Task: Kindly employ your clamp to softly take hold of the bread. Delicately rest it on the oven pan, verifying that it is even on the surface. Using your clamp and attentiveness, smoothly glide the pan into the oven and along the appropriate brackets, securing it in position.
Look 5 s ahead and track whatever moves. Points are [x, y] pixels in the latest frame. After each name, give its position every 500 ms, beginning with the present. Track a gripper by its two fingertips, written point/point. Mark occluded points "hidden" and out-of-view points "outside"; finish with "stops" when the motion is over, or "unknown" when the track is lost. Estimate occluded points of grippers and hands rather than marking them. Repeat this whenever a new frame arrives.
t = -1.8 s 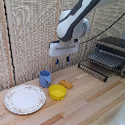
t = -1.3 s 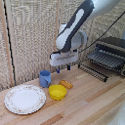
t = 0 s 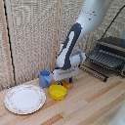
golden bread loaf: [66, 84] [65, 84] [65, 85] [65, 80] [67, 67] [69, 55] [76, 47] [82, 44] [85, 44] [87, 44] [90, 44]
gripper: [71, 82]/[62, 85] [71, 83]/[62, 86] [68, 84]/[61, 86] [67, 80]/[60, 81] [69, 65]/[62, 66] [73, 54]/[65, 55] [80, 45]/[72, 45] [90, 44]/[82, 44] [94, 47]/[87, 46] [91, 48]/[85, 47] [95, 44]/[90, 43]

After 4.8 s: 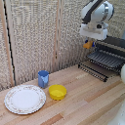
golden bread loaf: [88, 45] [93, 43] [99, 47] [102, 51] [103, 53] [102, 57] stops
gripper: [93, 46]/[88, 44] [98, 44]/[93, 43] [105, 47]/[100, 46] [108, 52]/[103, 50] [108, 54]/[103, 52] [108, 54]/[100, 52] [105, 46]/[96, 44] [102, 41]/[92, 40] [105, 38]/[94, 38] [104, 29]/[93, 30] [106, 21]/[94, 23]

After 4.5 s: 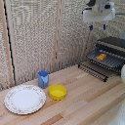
gripper: [104, 29]/[93, 30] [106, 21]/[94, 23] [108, 18]/[96, 22] [110, 15]/[97, 21] [103, 23]/[92, 29] [95, 33]/[86, 40] [91, 41]/[84, 49] [91, 46]/[85, 53] [96, 50]/[89, 58] [98, 54]/[92, 61] [101, 56]/[95, 64]

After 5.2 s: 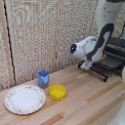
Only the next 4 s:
ridged metal oven pan: [107, 58] [107, 58] [107, 58] [109, 57] [110, 56] [111, 56] [113, 56] [115, 55] [116, 54]
gripper: [102, 57]/[96, 65] [102, 59]/[96, 67] [103, 62]/[100, 66] [103, 61]/[101, 64] [103, 58]/[102, 60] [104, 59]/[103, 61] [106, 58]/[104, 60] [111, 58]/[109, 60] [111, 57]/[110, 59]

